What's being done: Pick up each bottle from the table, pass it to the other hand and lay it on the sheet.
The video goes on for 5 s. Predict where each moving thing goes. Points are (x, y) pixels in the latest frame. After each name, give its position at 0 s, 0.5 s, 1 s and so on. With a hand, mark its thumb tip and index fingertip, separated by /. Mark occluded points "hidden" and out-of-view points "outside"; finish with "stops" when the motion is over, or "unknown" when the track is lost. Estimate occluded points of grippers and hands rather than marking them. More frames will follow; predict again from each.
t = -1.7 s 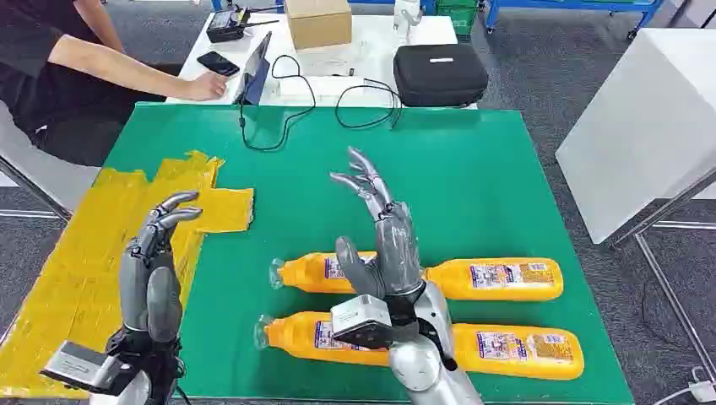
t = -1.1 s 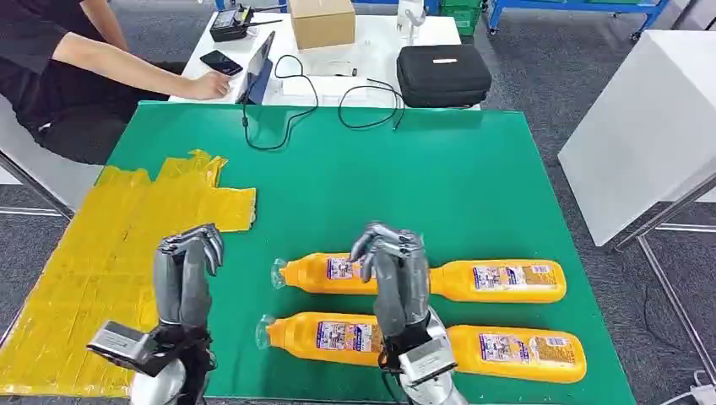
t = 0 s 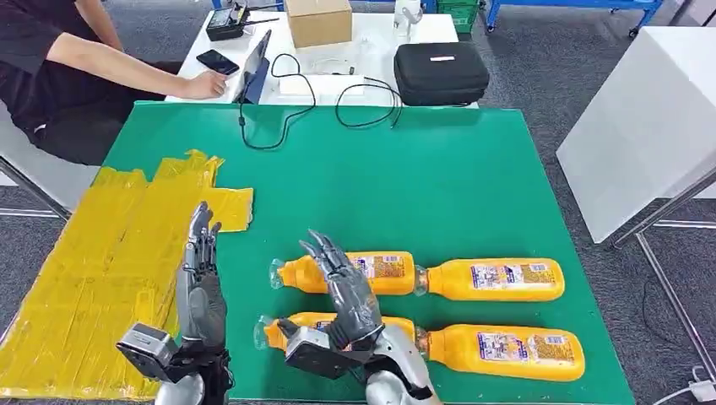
orange detergent bottle: (339, 338) (339, 338) (339, 338) (339, 338) (339, 338) (339, 338) (339, 335) (338, 331) (335, 325) (321, 305) (307, 285)
left robot hand: (197, 289)/(204, 208) (175, 300)/(175, 218) (153, 310)/(149, 227) (136, 318)/(133, 233) (127, 321)/(127, 233) (123, 322)/(123, 234) (121, 321)/(121, 233) (119, 320)/(118, 232) (117, 319)/(116, 232) stops
right robot hand: (281, 323)/(300, 243) (291, 352)/(296, 272) (307, 372)/(302, 293) (342, 366)/(343, 289) (367, 377)/(371, 302) (369, 374)/(373, 300) (373, 370)/(372, 302) (377, 367)/(372, 305) (379, 362)/(372, 303) (370, 350)/(374, 285) (362, 338)/(376, 267)

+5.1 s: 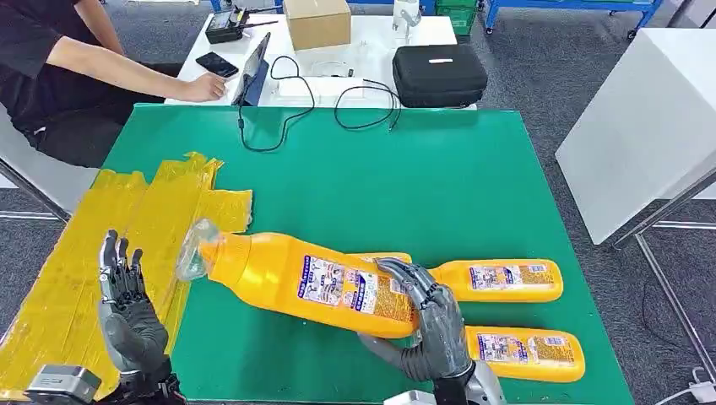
orange detergent bottle: (304, 281) (290, 264) (275, 248) (258, 242) (232, 269) (204, 310) (193, 329) (194, 330) (192, 329) (177, 307) (137, 281)
left robot hand: (113, 317)/(111, 233) (167, 316)/(161, 242) (221, 315)/(211, 252) (253, 316)/(242, 261) (233, 324)/(239, 261) (204, 335)/(227, 261) (200, 341)/(217, 275) (201, 341)/(220, 283) (205, 335)/(216, 297) (212, 307)/(180, 277) (180, 284)/(130, 255)
right robot hand: (360, 336)/(376, 263) (345, 320)/(361, 248) (330, 304)/(346, 234) (315, 297)/(329, 228) (293, 318)/(300, 249) (270, 352)/(268, 283) (260, 368)/(253, 301) (259, 369)/(252, 303) (259, 369)/(253, 300) (268, 358)/(275, 271) (307, 326)/(317, 239)

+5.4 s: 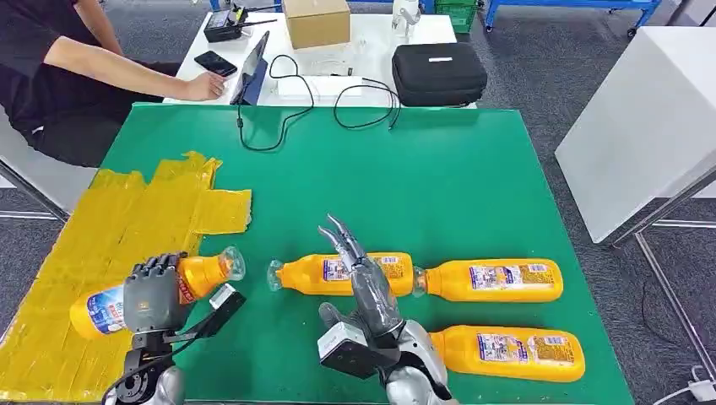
orange detergent bottle: (154, 295) (158, 295) (166, 281) (168, 280) (168, 280) (168, 280) (168, 280) (156, 238) (158, 140) (182, 82) (184, 81)
orange detergent bottle: (345, 273) (345, 273) (345, 273) (345, 273) (343, 270) (346, 264) (349, 262) (306, 240) (269, 222) (203, 241) (164, 280)
left robot hand: (185, 304)/(181, 254) (185, 308)/(188, 258) (179, 310)/(176, 246) (182, 313)/(182, 248) (171, 285)/(135, 237) (143, 290)/(100, 239) (138, 286)/(95, 236) (112, 318)/(129, 264) (155, 314)/(156, 254) (189, 309)/(172, 246) (179, 312)/(159, 252)
right robot hand: (324, 308)/(319, 228) (322, 310)/(314, 233) (304, 303)/(320, 233) (317, 288)/(330, 229) (327, 286)/(331, 239) (341, 285)/(347, 243) (347, 282)/(350, 242) (322, 280)/(325, 222) (288, 270)/(296, 205) (238, 291)/(237, 223) (207, 327)/(197, 256)
human hand on the left: (223, 77)/(225, 86) (226, 81)/(228, 90) (227, 82)/(229, 91) (225, 79)/(227, 88) (224, 78)/(226, 87) (225, 78)/(227, 87) (166, 171)/(169, 188) (130, 221)/(122, 250) (142, 143)/(149, 175) (167, 104)/(188, 124) (147, 108)/(161, 122)

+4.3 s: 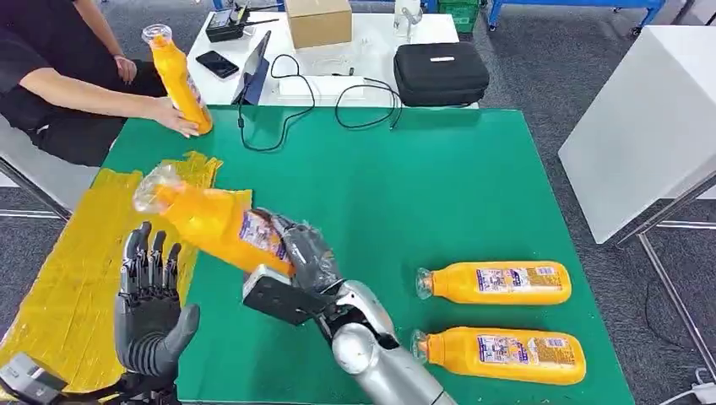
orange detergent bottle: (219, 225) (180, 264) (140, 303) (126, 321) (122, 328) (129, 313) (132, 282) (140, 309) (142, 316) stops
left robot hand: (194, 308)/(178, 244) (183, 311)/(164, 249) (173, 314)/(150, 255) (163, 323)/(157, 272) (158, 330)/(164, 288) (167, 311)/(153, 279) (172, 279)/(133, 247) (174, 317)/(174, 270) (158, 328)/(146, 281) (138, 333)/(100, 289) (96, 335)/(43, 286)
right robot hand: (251, 276)/(253, 210) (220, 312)/(213, 243) (189, 349)/(174, 275) (181, 360)/(160, 289) (179, 367)/(155, 293) (188, 364)/(174, 277) (232, 319)/(239, 243) (287, 296)/(282, 233) (411, 315)/(394, 256) (553, 344)/(523, 286) (616, 374)/(580, 315)
human hand on the left: (174, 102)/(199, 125) (155, 106)/(172, 123) (136, 111)/(144, 120) (132, 112)/(139, 120) (132, 112)/(139, 120) (132, 112)/(139, 120) (132, 112)/(139, 120) (132, 112)/(139, 120) (132, 111)/(139, 118) (132, 110)/(139, 117) (125, 134)/(133, 146)

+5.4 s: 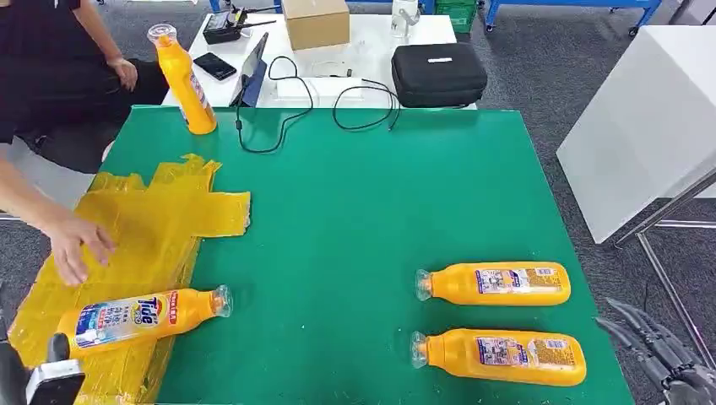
orange detergent bottle: (143, 318) (136, 302) (86, 121) (125, 100) (156, 84) stops
left robot hand: (59, 336)/(2, 293) (68, 331)/(13, 264) (76, 328)/(22, 257) (75, 332)/(22, 259) (73, 334)/(21, 260) (70, 332)/(18, 258) (68, 330)/(17, 255) (67, 326)/(17, 252) stops
right robot hand: (632, 383)/(596, 320) (554, 403)/(543, 357) (520, 403)/(519, 384) (522, 403)/(515, 356) (524, 403)/(516, 332) (525, 399)/(534, 324) (529, 392)/(549, 320) (533, 382)/(554, 318) (523, 377)/(543, 314) (519, 378)/(538, 316) (509, 378)/(522, 321)
human hand on the left: (114, 246)/(105, 264) (110, 274)/(92, 308) (117, 136)/(139, 162) (123, 104)/(134, 123) (128, 82)/(130, 95) (128, 101)/(131, 112) (128, 113)/(132, 122) stops

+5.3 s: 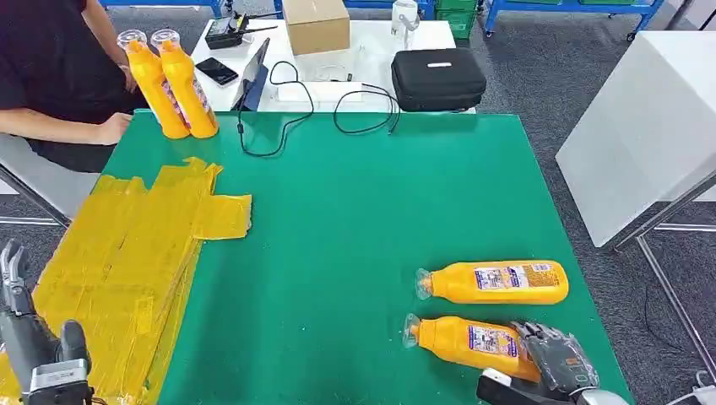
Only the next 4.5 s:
orange detergent bottle: (483, 347) (483, 350) (481, 350) (479, 351) (390, 262) (332, 186) (315, 179) (256, 185) (108, 263) (102, 289)
left robot hand: (72, 321)/(22, 247) (68, 322)/(20, 247) (62, 320)/(37, 253) (56, 319)/(57, 260) (99, 349)/(129, 266) (144, 326)/(160, 255) (163, 323)/(166, 253) (167, 316)/(171, 249) (164, 312)/(165, 249) (159, 315)/(163, 251)
right robot hand: (503, 378)/(512, 323) (503, 382)/(512, 327) (503, 382)/(512, 327) (500, 384)/(509, 328) (415, 303)/(417, 240) (358, 234)/(367, 174) (343, 230)/(352, 169) (298, 237)/(305, 174) (189, 301)/(184, 238) (173, 319)/(166, 257)

